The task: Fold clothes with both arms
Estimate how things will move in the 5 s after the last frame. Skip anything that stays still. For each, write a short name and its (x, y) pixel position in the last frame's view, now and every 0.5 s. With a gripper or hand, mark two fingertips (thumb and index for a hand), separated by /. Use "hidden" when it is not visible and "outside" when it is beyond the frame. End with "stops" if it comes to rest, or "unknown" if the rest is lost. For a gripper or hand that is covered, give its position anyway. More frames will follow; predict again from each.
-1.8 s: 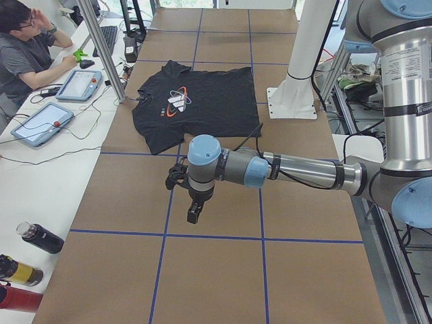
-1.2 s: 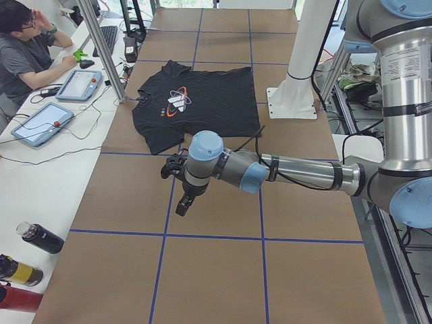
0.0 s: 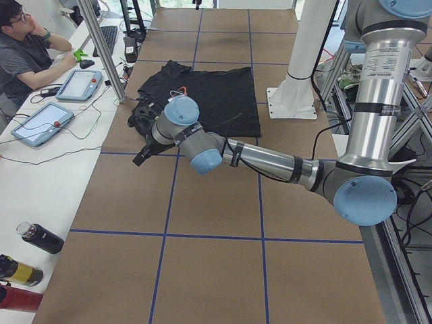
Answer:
robot's left gripper: (138, 163)/(154, 147) (144, 158)/(160, 143) stops
robot's right gripper: (197, 10)/(194, 5) (184, 32)/(183, 27) (176, 50)/(176, 44) (171, 59)/(172, 54) (170, 63)/(171, 58) (170, 63)/(170, 60) (169, 61)/(169, 61) (167, 58)/(167, 58) (162, 69)/(162, 69) (161, 76)/(161, 76) (162, 81)/(163, 79)

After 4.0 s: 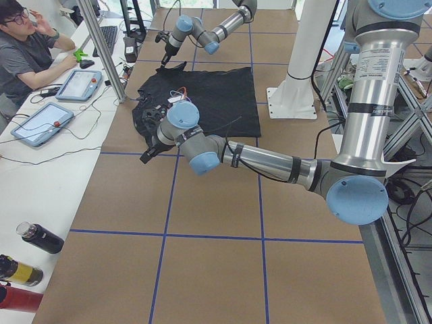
hand on the left: (34, 25)/(28, 11) (36, 27)/(31, 14) (38, 29)/(34, 18) stops
robot's left gripper: (146, 159)/(162, 145) (146, 159)/(162, 145) (147, 158)/(163, 144) (143, 148)/(159, 135) (145, 132)/(155, 117) (145, 130)/(151, 114) (142, 144)/(146, 129) (147, 150)/(151, 137) (151, 155)/(154, 145) (153, 155)/(156, 147) (154, 154)/(156, 149)
robot's right gripper: (162, 68)/(162, 68) (161, 76)/(161, 76) (162, 80)/(163, 79) (161, 75)/(165, 67) (171, 49)/(173, 42) (184, 28)/(183, 22) (190, 22)/(188, 17) stops

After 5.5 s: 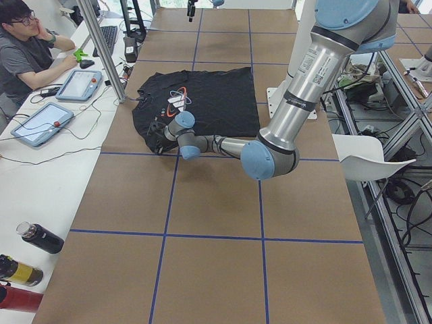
robot's left gripper: (155, 151)/(155, 150) (154, 141)/(154, 141) (152, 127)/(152, 127) (156, 113)/(156, 112) (158, 108)/(158, 107) (159, 109)/(159, 106) (164, 108)/(168, 96) (189, 106)/(194, 92) (216, 115)/(221, 100) (242, 129)/(243, 115) (251, 136)/(251, 122)
robot's right gripper: (190, 23)/(189, 17) (190, 23)/(188, 17) (190, 23)/(188, 17) (190, 23)/(188, 17) (190, 23)/(188, 17) (190, 23)/(188, 18) (188, 24)/(188, 19) (202, 33)/(203, 29) (226, 44)/(227, 39) (240, 53)/(240, 48) (241, 54)/(241, 49)

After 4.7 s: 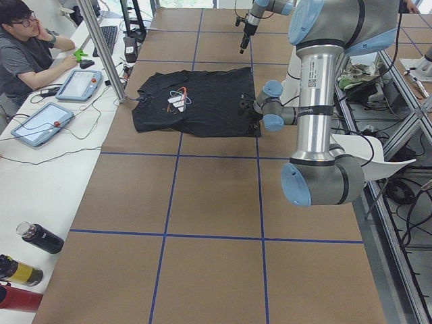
robot's left gripper: (247, 133)/(247, 119) (252, 136)/(253, 123) (258, 136)/(259, 126) (262, 137)/(262, 129) (265, 136)/(265, 129) (261, 136)/(261, 129) (258, 137)/(258, 128) (258, 136)/(258, 128) (257, 133)/(257, 130) (254, 132)/(254, 132) (253, 131)/(253, 131)

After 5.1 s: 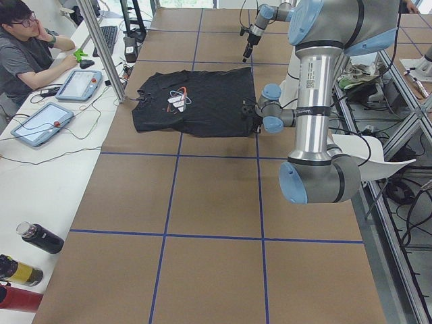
black printed T-shirt: (196, 103) (196, 103) (196, 103) (196, 102) (196, 101) (196, 100) (201, 99) (209, 100) (216, 100) (208, 101) (202, 102)
robot's left gripper: (253, 131)/(253, 131) (251, 131)/(251, 130) (250, 131)/(250, 131) (250, 131)/(250, 131) (251, 130)/(251, 130) (248, 118)/(248, 117) (251, 101)/(251, 101) (272, 87)/(272, 87) (262, 89)/(262, 89) (229, 92)/(229, 91) (202, 93)/(202, 93)
robot's right gripper: (244, 63)/(244, 57) (245, 69)/(245, 65) (246, 71)/(246, 68) (249, 71)/(249, 70) (249, 69)/(249, 69) (241, 54)/(241, 54) (245, 45)/(245, 45) (266, 44)/(266, 44) (255, 39)/(255, 39) (227, 42)/(227, 42) (207, 46)/(207, 46)

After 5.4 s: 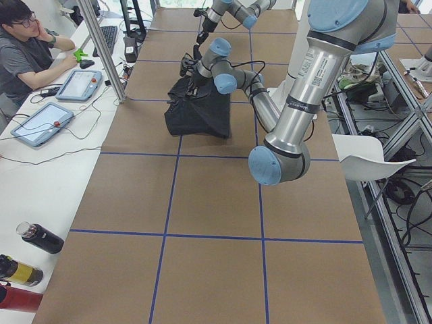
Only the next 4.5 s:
black printed T-shirt: (199, 103) (197, 102) (196, 103) (194, 105) (194, 106) stops
robot's left gripper: (187, 97)/(187, 96) (170, 107)/(170, 107) (163, 123)/(164, 122) (160, 124)/(160, 124) (157, 123)/(157, 123) (156, 124)/(157, 121) (161, 122)/(167, 112) (181, 128)/(189, 115) (204, 139)/(209, 125) (213, 142)/(217, 128)
robot's right gripper: (196, 49)/(196, 49) (188, 56)/(188, 55) (186, 62)/(186, 61) (185, 61)/(185, 61) (184, 61)/(184, 60) (183, 62)/(183, 61) (180, 60)/(184, 55) (182, 57)/(186, 51) stops

